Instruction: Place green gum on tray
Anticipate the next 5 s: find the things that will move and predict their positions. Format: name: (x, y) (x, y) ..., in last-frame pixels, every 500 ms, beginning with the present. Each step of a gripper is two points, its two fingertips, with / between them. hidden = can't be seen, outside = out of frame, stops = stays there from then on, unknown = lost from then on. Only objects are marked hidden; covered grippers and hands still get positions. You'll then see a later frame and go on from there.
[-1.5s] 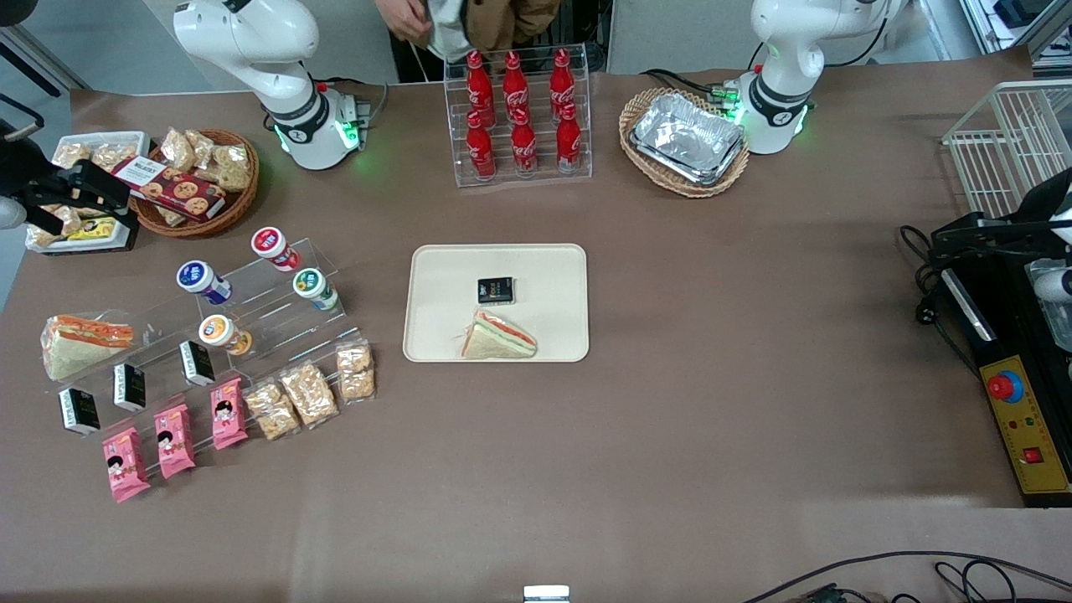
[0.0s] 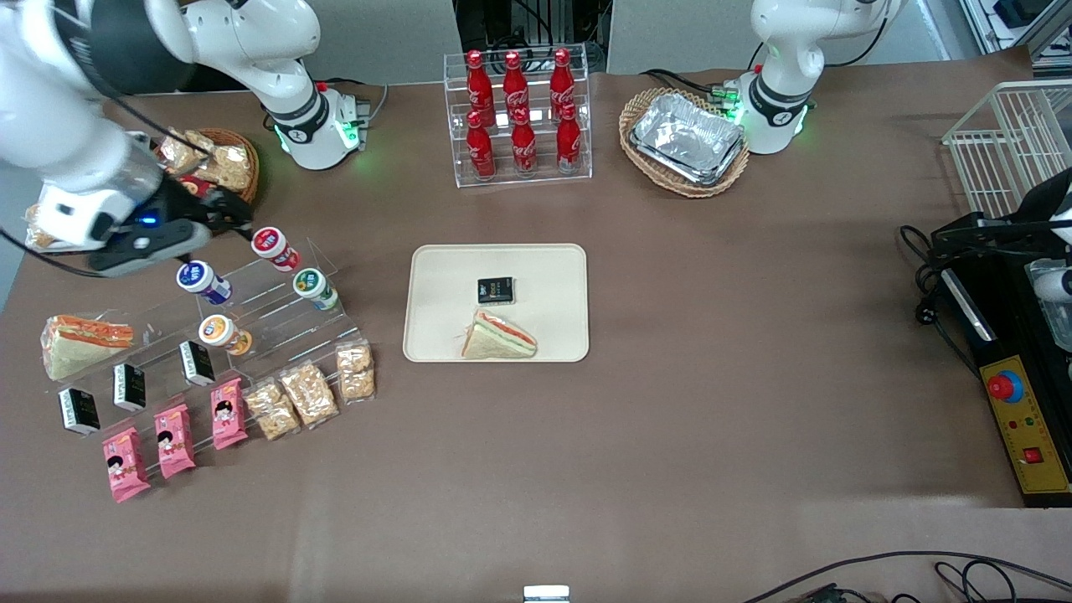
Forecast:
green-lidded gum bottle: (315, 288) (315, 288) (315, 288) (315, 288) (315, 288) (315, 288) (314, 288) (293, 272) (270, 238) (338, 218) (374, 231)
gripper: (192, 258)/(249, 237) (246, 264)/(298, 248) (267, 277)/(315, 263) (281, 289)/(327, 276) (290, 298)/(335, 285) (304, 296)/(332, 287) (300, 295)/(328, 286) (272, 280)/(304, 270) (246, 239)/(282, 229) (310, 217)/(345, 211) (395, 229)/(426, 227)

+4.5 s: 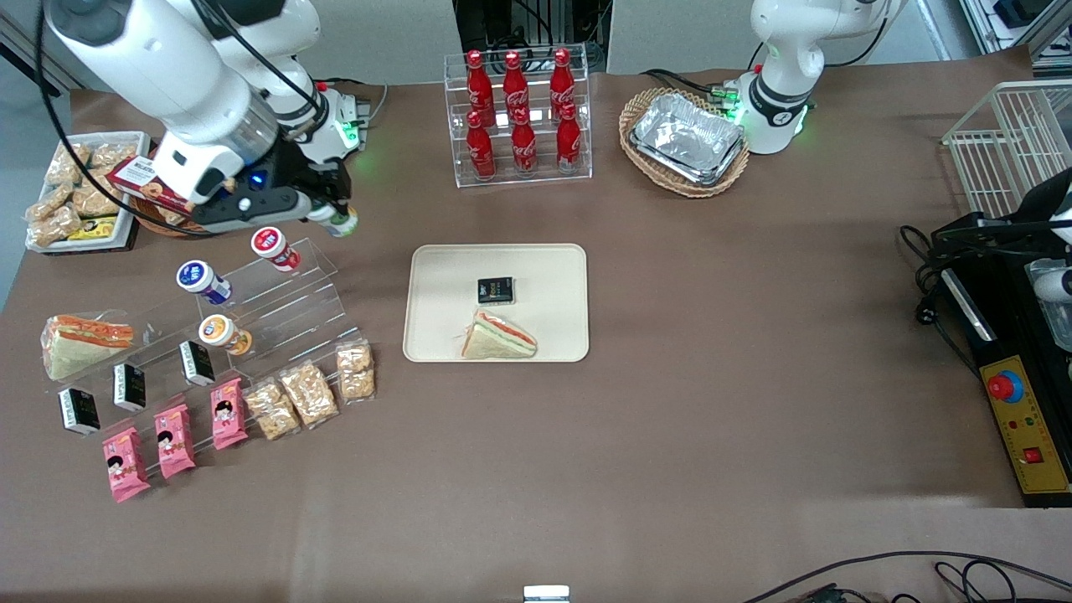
green-lidded gum bottle: (337, 218) (373, 230) (409, 242) (432, 254) (432, 262) stops
gripper: (308, 216)/(344, 210) (392, 229)/(424, 227) (414, 240)/(442, 239) (419, 256)/(445, 255) (418, 267)/(442, 266) (409, 268)/(443, 268) (403, 269)/(442, 270) (397, 272)/(439, 273) (384, 247)/(435, 247) (347, 207)/(408, 202) (214, 247)/(279, 235)

